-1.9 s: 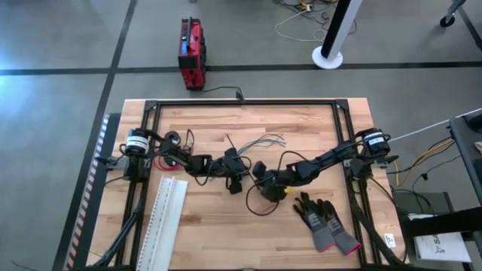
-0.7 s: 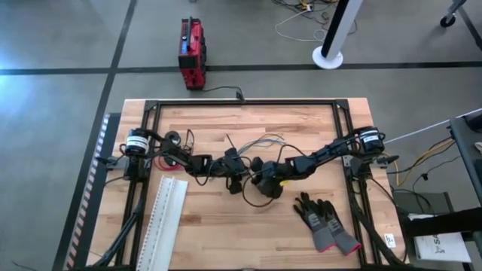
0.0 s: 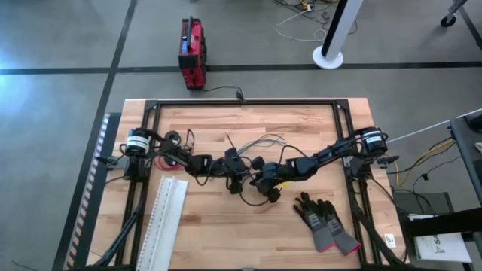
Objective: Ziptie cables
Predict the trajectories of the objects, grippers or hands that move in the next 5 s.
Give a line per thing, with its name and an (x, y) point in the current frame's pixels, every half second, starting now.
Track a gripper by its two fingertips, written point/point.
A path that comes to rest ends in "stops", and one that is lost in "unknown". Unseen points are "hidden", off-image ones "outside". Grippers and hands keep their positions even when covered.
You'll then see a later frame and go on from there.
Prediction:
right gripper: (252, 178)/(251, 176) (254, 180)/(253, 177) (256, 181)/(255, 179) (260, 182)/(260, 179) (264, 182)/(263, 180) (264, 183)/(262, 179) (259, 184)/(258, 180) (255, 184)/(254, 181) (261, 186)/(260, 184) (260, 190)/(259, 187) (257, 189)/(255, 187)

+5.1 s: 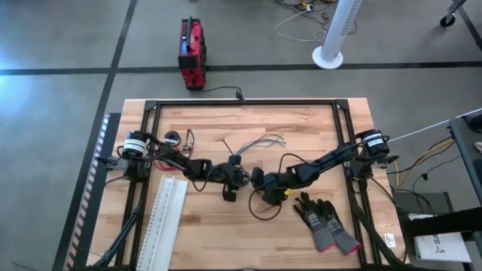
left gripper: (249, 179)/(249, 175) (245, 180)/(245, 175) (240, 181)/(240, 174) (235, 181)/(236, 173) (227, 155)/(230, 145) (223, 143)/(227, 132) (228, 141)/(233, 131) (233, 141)/(238, 133) (236, 141)/(239, 136) (238, 141)/(240, 139) (240, 140)/(242, 138)

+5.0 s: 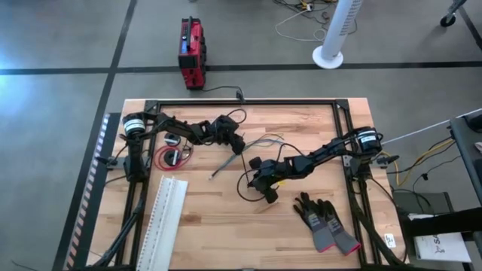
black zip tie: (243, 160) (234, 165) (239, 162) (240, 164) stops
left gripper: (240, 140)/(242, 138) (242, 146)/(243, 144) (240, 139)/(241, 137) (241, 150)/(241, 148) (240, 155)/(239, 153) stops
right gripper: (248, 187)/(247, 184) (246, 180)/(245, 178) (242, 178)/(241, 175) (243, 173)/(242, 171) (245, 167)/(244, 165) stops

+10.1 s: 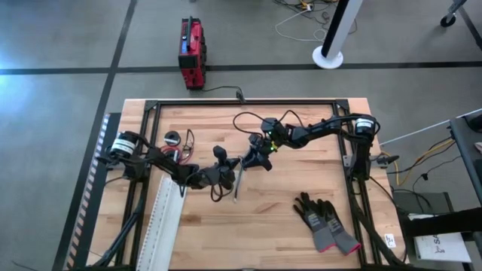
left gripper: (241, 160)/(240, 158) (240, 159)/(239, 156) (237, 162)/(236, 158) (242, 168)/(242, 163) (245, 172)/(246, 163) (246, 169)/(248, 159) (249, 172)/(251, 165) stops
right gripper: (244, 167)/(243, 165) (244, 167)/(243, 165) (245, 168)/(244, 166) (252, 175)/(252, 172) (252, 174)/(252, 172) (253, 175)/(252, 172) (253, 175)/(252, 172) (254, 175)/(253, 173) (254, 175)/(253, 173) (254, 175)/(253, 173) (253, 170)/(251, 167)

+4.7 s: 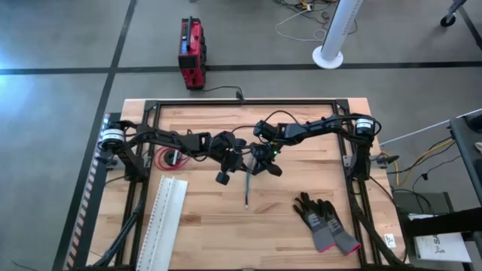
right gripper: (254, 175)/(252, 173) (252, 167)/(250, 162) (251, 168)/(250, 161) (249, 169)/(249, 161) (248, 169)/(249, 161) (248, 168)/(249, 162) (249, 171)/(251, 162) (248, 169)/(249, 163) (247, 167)/(248, 163) (250, 162)/(250, 161) (257, 157)/(258, 155)

